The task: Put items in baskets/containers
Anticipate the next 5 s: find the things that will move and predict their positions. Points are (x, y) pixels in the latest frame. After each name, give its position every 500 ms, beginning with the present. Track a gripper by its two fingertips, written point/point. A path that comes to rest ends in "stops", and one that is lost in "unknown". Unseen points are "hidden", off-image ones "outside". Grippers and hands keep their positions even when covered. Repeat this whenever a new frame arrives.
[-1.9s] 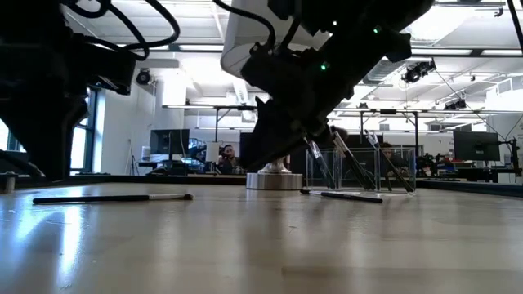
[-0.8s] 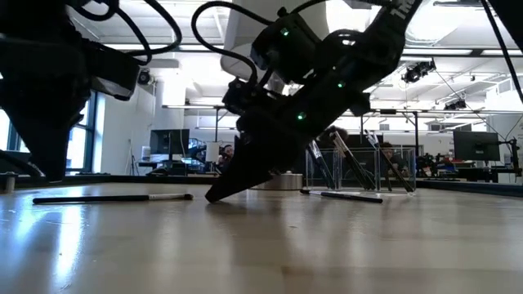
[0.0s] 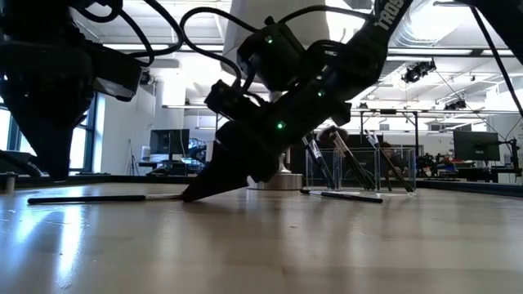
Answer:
black makeup brush with silver ferrule: (109, 198) (103, 198) (103, 198) (106, 198) (111, 198) (110, 186) (108, 170) (116, 172) (129, 182) (131, 182) (120, 171)
robot's left gripper: (61, 179)/(60, 179) (55, 180)/(55, 179) (59, 180)/(59, 179) (75, 178)/(77, 177) (70, 176)/(69, 178) (86, 172)/(82, 176) (130, 171)/(126, 174) (130, 178)/(124, 180) (140, 176)/(136, 176) (134, 177)/(129, 178) (123, 191)/(117, 192)
robot's right gripper: (195, 214)/(199, 207) (192, 211)/(198, 207) (189, 212)/(192, 207) (197, 220)/(197, 220) (200, 225)/(200, 225) (185, 190)/(185, 190) (179, 161)/(179, 161) (187, 150)/(187, 150) (200, 171)/(200, 171) (194, 163)/(194, 163) (187, 150)/(187, 150)

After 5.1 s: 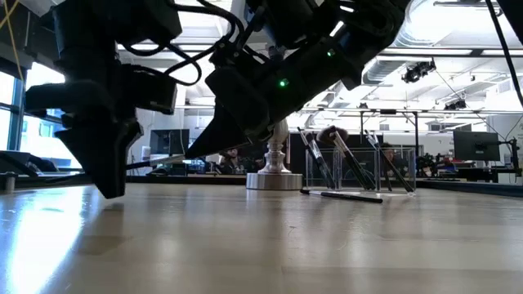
black makeup brush with silver ferrule: (119, 169) (124, 176) (123, 176) (121, 176) (126, 176) (186, 143) (283, 92) (316, 121) (307, 129) (304, 107) (314, 102)
robot's left gripper: (120, 194)/(113, 196) (129, 193)/(126, 194) (136, 191)/(135, 191) (133, 192)/(132, 192) (136, 191)/(135, 191) (200, 157)/(199, 157) (306, 81)/(306, 80) (344, 129)/(345, 128) (312, 135)/(313, 134) (307, 105)/(308, 105) (306, 105)/(307, 105)
robot's right gripper: (189, 152)/(189, 152) (192, 158)/(192, 158) (192, 159)/(192, 159) (191, 160)/(191, 160) (268, 148)/(270, 149) (399, 139)/(399, 139) outside outside outside outside outside

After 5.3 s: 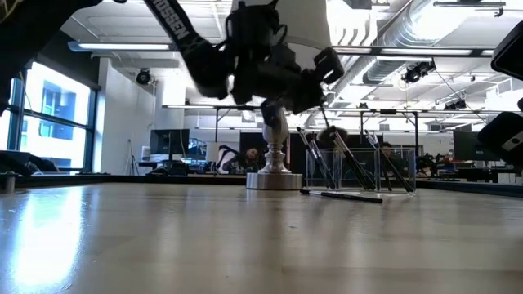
black makeup brush with silver ferrule: (320, 100) (328, 126) (336, 155) stops
slim black makeup brush: (341, 196) (341, 196) (341, 196) (341, 196) (341, 196) (341, 196) (341, 196) (341, 196) (340, 196) (332, 197) (320, 201)
robot's left gripper: (322, 101)/(323, 101) (330, 116)/(331, 116) (324, 123)/(331, 120) (343, 99)/(351, 95) (397, 76)/(408, 73) (332, 133)/(333, 133) (218, 157)/(218, 157) (171, 170)/(171, 170) (167, 173)/(167, 173) (166, 175)/(166, 175) (206, 157)/(206, 157)
robot's right gripper: outside outside outside outside outside (447, 103)/(447, 103) (372, 108)/(372, 108) (369, 158)/(370, 158) (357, 186)/(367, 185) (368, 215)/(375, 214) (378, 225)/(378, 225)

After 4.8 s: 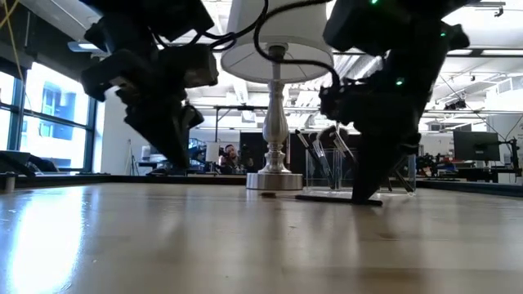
slim black makeup brush: (322, 199) (317, 203) (315, 204) (314, 205) (306, 204) (286, 192) (313, 163) (340, 145) (355, 137) (357, 129) (356, 105)
robot's left gripper: (185, 168)/(185, 168) (224, 148)/(222, 146) (245, 190)/(240, 190) (230, 225)/(225, 229) (219, 230)/(219, 230) (217, 183)/(217, 183) (246, 159)/(246, 159) (283, 134)/(283, 134) (294, 127)/(294, 127) (300, 125)/(304, 119) (260, 68)/(261, 60)
robot's right gripper: (371, 222)/(372, 221) (380, 227)/(380, 227) (374, 225)/(373, 224) (370, 223)/(369, 223) (358, 200)/(357, 200) (355, 161)/(350, 159) (343, 157)/(337, 152) (343, 156)/(336, 146) (351, 161)/(346, 155) (356, 164)/(355, 164) (384, 181)/(383, 181)

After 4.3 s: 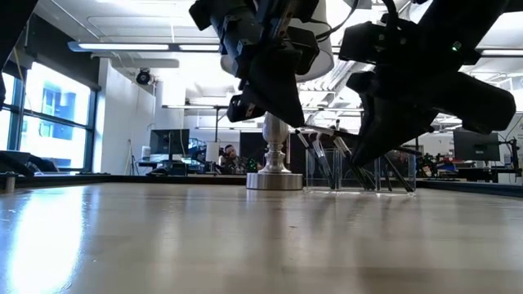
slim black makeup brush: (357, 139) (356, 114) (355, 90) (353, 66) (350, 55) (368, 79) (381, 94) (378, 114) (382, 146) (384, 157) (384, 157)
robot's left gripper: (298, 125)/(298, 124) (285, 99)/(289, 89) (210, 76)/(209, 74) (152, 93)/(152, 93) (122, 67)/(122, 67) stops
robot's right gripper: (355, 164)/(354, 163) (370, 176)/(370, 175) (364, 146)/(365, 146) (338, 83)/(338, 84) (335, 70)/(336, 71) (351, 94)/(352, 94) (364, 87)/(364, 87) (360, 120)/(361, 120) (360, 120)/(362, 121) (357, 54)/(357, 56) (355, 59)/(355, 59)

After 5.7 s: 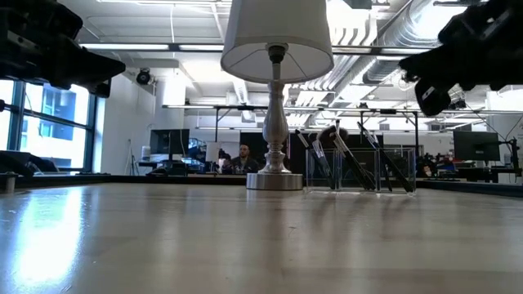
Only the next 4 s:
robot's right gripper: (398, 65)/(398, 65) (421, 66)/(421, 66) stops

